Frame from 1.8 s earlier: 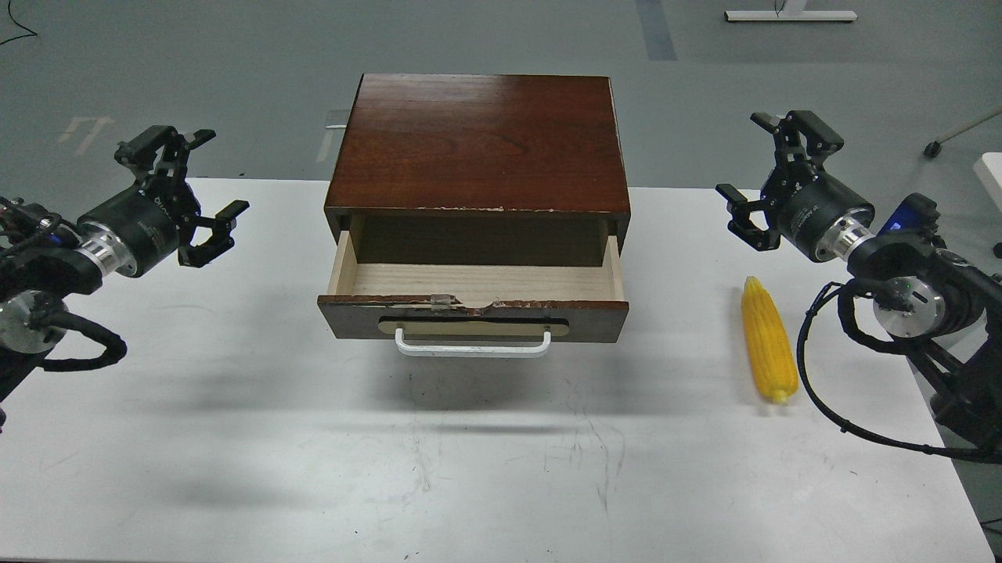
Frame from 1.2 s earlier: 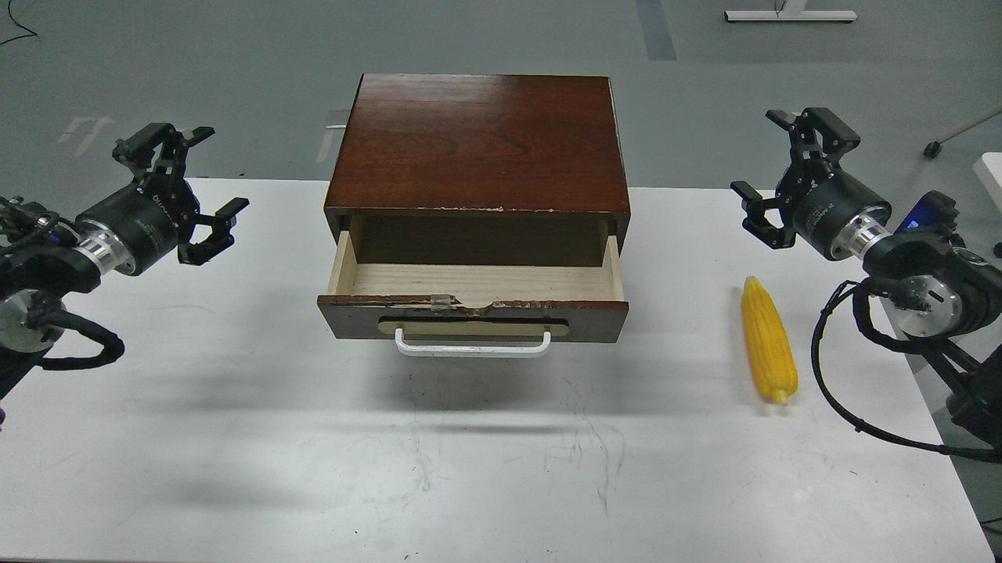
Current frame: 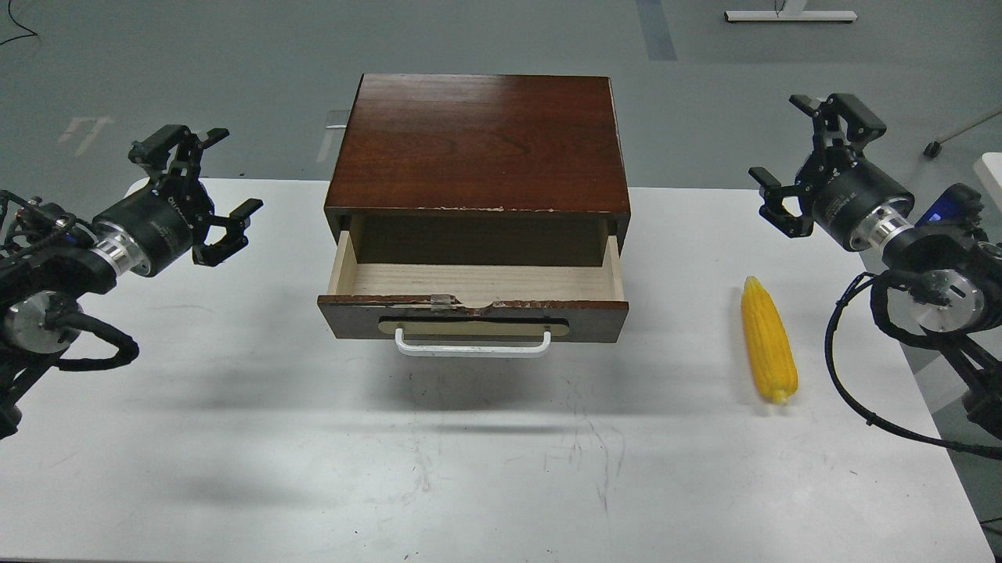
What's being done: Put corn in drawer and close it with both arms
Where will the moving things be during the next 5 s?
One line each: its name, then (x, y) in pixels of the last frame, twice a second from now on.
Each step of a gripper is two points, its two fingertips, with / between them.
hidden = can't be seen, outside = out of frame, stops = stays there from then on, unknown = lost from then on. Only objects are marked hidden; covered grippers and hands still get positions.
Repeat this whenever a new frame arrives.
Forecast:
yellow corn cob: (769, 339) (769, 339) (769, 339) (764, 338) (771, 300) (799, 45) (618, 92) (466, 203) (481, 268) (485, 242) (504, 236)
robot's left gripper: (216, 126)/(252, 191) (241, 136)/(276, 199) (252, 141)/(286, 203) (244, 157)/(278, 218) (241, 164)/(275, 224) (217, 153)/(252, 214) (182, 145)/(221, 207) (154, 137)/(195, 200) (154, 144)/(194, 207) (156, 146)/(196, 208) (137, 133)/(179, 197)
robot's right gripper: (797, 98)/(757, 164) (817, 125)/(820, 182) (776, 264)/(832, 255) (744, 347)/(770, 344) (746, 322)/(746, 322) (795, 67)/(795, 67) (541, 156)/(541, 156) (473, 237)/(475, 218) (484, 269)/(489, 194) (479, 263)/(487, 183) outside

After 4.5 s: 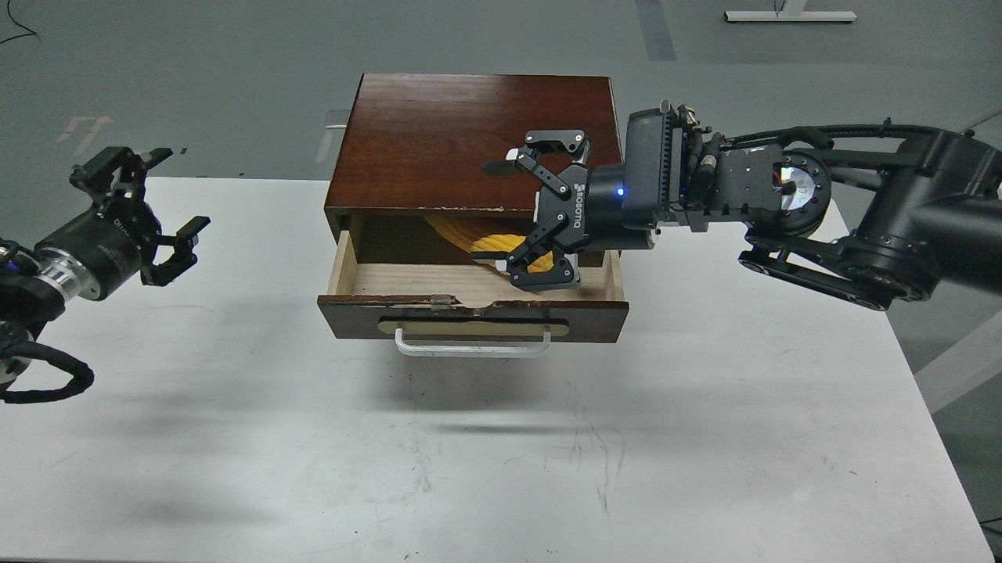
yellow corn cob: (485, 241) (504, 236) (507, 232) (509, 230) (509, 230) (509, 230) (509, 230) (509, 230) (509, 230) (509, 226) (511, 219)
robot's left gripper: (156, 146)/(196, 208) (136, 132)/(179, 196) (130, 115)/(174, 180) (114, 55)/(143, 121) (227, 42)/(228, 57) (384, 206)/(384, 206) (473, 357)/(473, 357) (492, 406)/(492, 406) (476, 387)/(476, 387) (471, 355)/(471, 355) (455, 349)/(455, 349)
robot's right gripper: (478, 262)/(486, 182) outside (811, 39)/(784, 114) (820, 103)/(790, 171) (794, 130)/(767, 195) (798, 142)/(775, 206) (793, 160)/(775, 223) (795, 167)/(778, 229) (795, 174)/(778, 235) stops

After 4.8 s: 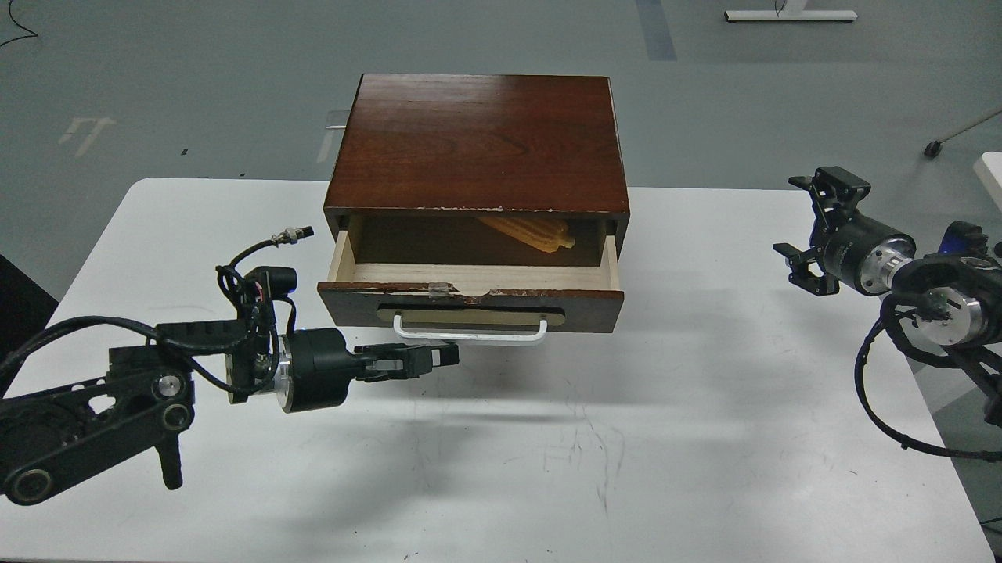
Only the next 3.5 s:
wooden drawer with white handle: (473, 271) (473, 260) (475, 247) (476, 232) (477, 221) stops
robot's left gripper: (457, 350)/(457, 350) (454, 331)/(454, 331) (466, 320)/(466, 320) (471, 292)/(471, 292) (470, 262)/(470, 262) (470, 224)/(448, 249) outside/(283, 49) (205, 148)/(232, 208)
robot's right gripper: (795, 181)/(778, 242) (795, 181)/(778, 242) (796, 188)/(780, 248) (792, 196)/(778, 256) (791, 195)/(777, 256) (791, 196)/(777, 256) (801, 149)/(779, 210) (767, 91)/(726, 152)

